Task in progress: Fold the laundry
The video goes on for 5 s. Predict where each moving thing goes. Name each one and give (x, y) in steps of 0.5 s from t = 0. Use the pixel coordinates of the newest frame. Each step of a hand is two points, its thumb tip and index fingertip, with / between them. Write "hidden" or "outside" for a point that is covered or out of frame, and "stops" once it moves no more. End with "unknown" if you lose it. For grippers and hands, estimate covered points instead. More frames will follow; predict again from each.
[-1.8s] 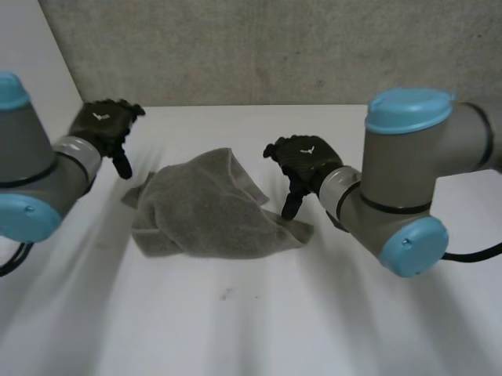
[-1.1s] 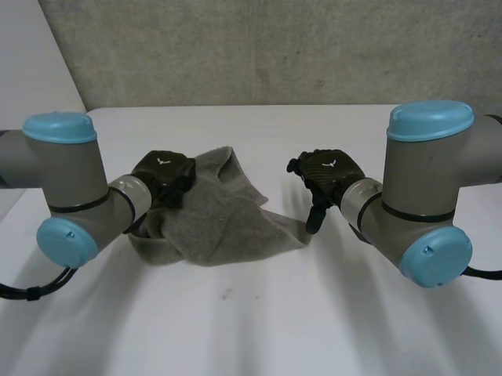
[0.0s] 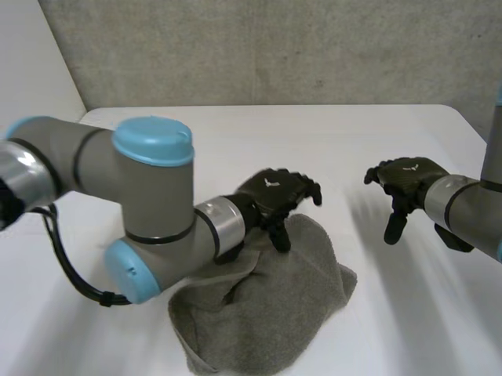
gray towel: (260, 296) (253, 278) (235, 227) (231, 231) (227, 234) (224, 237) (232, 235) (241, 225) (246, 217) (241, 127) (258, 148)
left robot hand: (284, 248)/(318, 202) (278, 222)/(296, 208) (227, 177)/(243, 163) (218, 187)/(237, 163) (208, 197)/(231, 163) (198, 208)/(224, 163) (192, 241)/(214, 211) (177, 234)/(193, 217) (152, 192)/(166, 180) (125, 74)/(139, 70) (137, 158)/(147, 149)
right robot hand: (390, 240)/(366, 182) (387, 237)/(365, 179) (277, 250)/(267, 202) (287, 245)/(275, 207) (297, 240)/(283, 211) (307, 235)/(291, 215) (316, 230)/(300, 211) (336, 219)/(318, 201) (359, 205)/(335, 189) (349, 75)/(328, 66) (315, 168)/(298, 154)

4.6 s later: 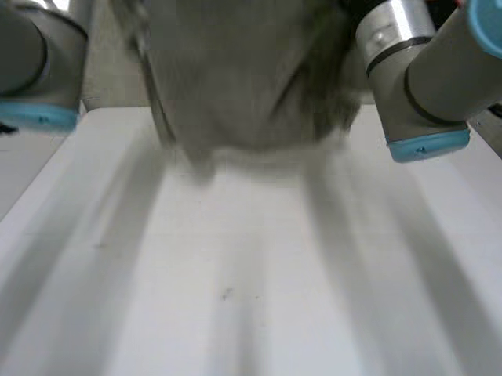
gray towel: (239, 70) (263, 167) (259, 176) (246, 186) (228, 186) (191, 151) (151, 142) (157, 146) (163, 154) (161, 167) (151, 184)
left robot hand: (110, 0)/(124, 0) (144, 197)/(153, 186) (132, 199)/(141, 186) (102, 183)/(115, 168) (77, 141)/(92, 126) (74, 37)/(85, 25) (85, 91)/(97, 77) (98, 34)/(114, 29) (126, 15)/(143, 6) (131, 44)/(145, 23) (83, 77)/(95, 57)
right robot hand: (353, 8)/(333, 0) (306, 208)/(289, 192) (345, 230)/(336, 200) (387, 189)/(371, 163) (417, 128)/(398, 107) (397, 48)/(385, 25) (339, 181)/(324, 140) (241, 236)/(227, 186) (173, 266)/(164, 217) (203, 245)/(198, 217) (246, 260)/(229, 228)

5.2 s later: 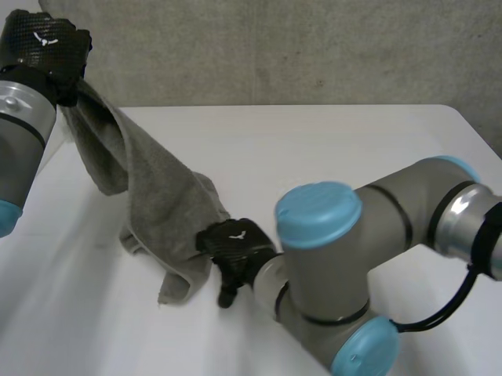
gray towel: (149, 192) (149, 192) (149, 174) (231, 225) (241, 72) (235, 148) (238, 181) (240, 187) (242, 194) (243, 201) (245, 203)
left robot hand: (72, 99)/(82, 78) (80, 117)/(91, 97) (55, 106)/(67, 85) (99, 208)/(114, 193) (91, 46)/(106, 43) (120, 163)/(131, 150) (125, 218)/(138, 200) (126, 225)/(143, 198) (129, 230)/(151, 192) (131, 234)/(158, 186) (125, 248)/(152, 216)
right robot hand: (224, 303)/(199, 248) (190, 283)/(179, 243) (269, 163)/(260, 143) (342, 205)/(322, 187) (369, 43)/(349, 39) (337, 168)/(320, 157) (347, 228)/(336, 197) (366, 228)/(355, 197) (383, 222)/(372, 197) (401, 216)/(388, 197) (399, 221)/(385, 202)

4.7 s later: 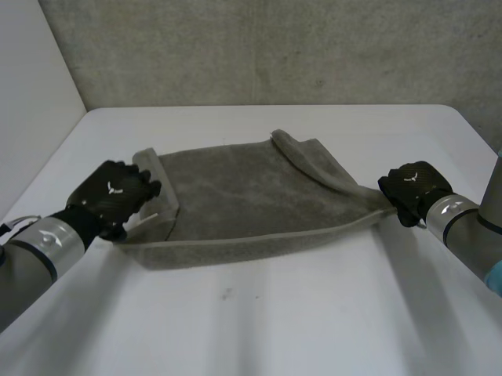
gray towel: (243, 201) (246, 205) (249, 165) (260, 173) (253, 150) (238, 112) (252, 219) (248, 220) (246, 212) stops
left robot hand: (122, 237)/(156, 193) (127, 256)/(149, 232) (68, 178)/(89, 155) (49, 147)/(70, 126) (71, 134)/(87, 116) (82, 130)/(94, 110) (81, 273)/(101, 252) (100, 223)/(115, 202) (113, 191)/(134, 153) (126, 198)/(146, 131) (132, 206)/(151, 135)
right robot hand: (401, 218)/(387, 199) (398, 223)/(384, 205) (432, 156)/(415, 133) (430, 126)/(410, 105) (400, 116)/(381, 95) (384, 118)/(369, 94) (414, 240)/(391, 222) (393, 196)/(375, 177) (366, 162)/(348, 120) (396, 210)/(378, 171) (406, 222)/(395, 203)

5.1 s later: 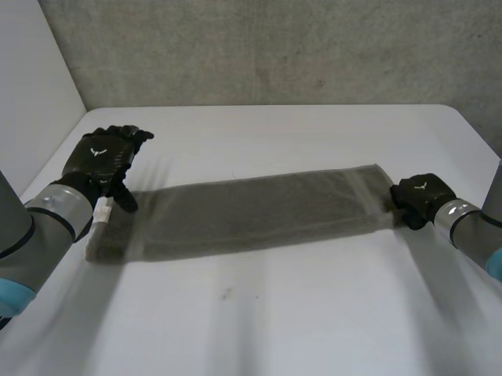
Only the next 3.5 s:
gray towel: (247, 215) (303, 223) (253, 229) (249, 231) (232, 229) (231, 232) (231, 233) (223, 233)
left robot hand: (133, 208)/(151, 136) (131, 208)/(150, 134) (144, 215)/(164, 142) (183, 230)/(207, 159) (140, 226)/(158, 149) (156, 214)/(175, 133) (166, 223)/(187, 144) (163, 224)/(183, 145)
right robot hand: (406, 221)/(396, 205) (413, 180)/(402, 161) (213, 252)/(195, 231) (308, 247)/(281, 194) (220, 238)/(202, 215) (257, 223)/(229, 165) (249, 233)/(229, 186) (221, 226)/(205, 201)

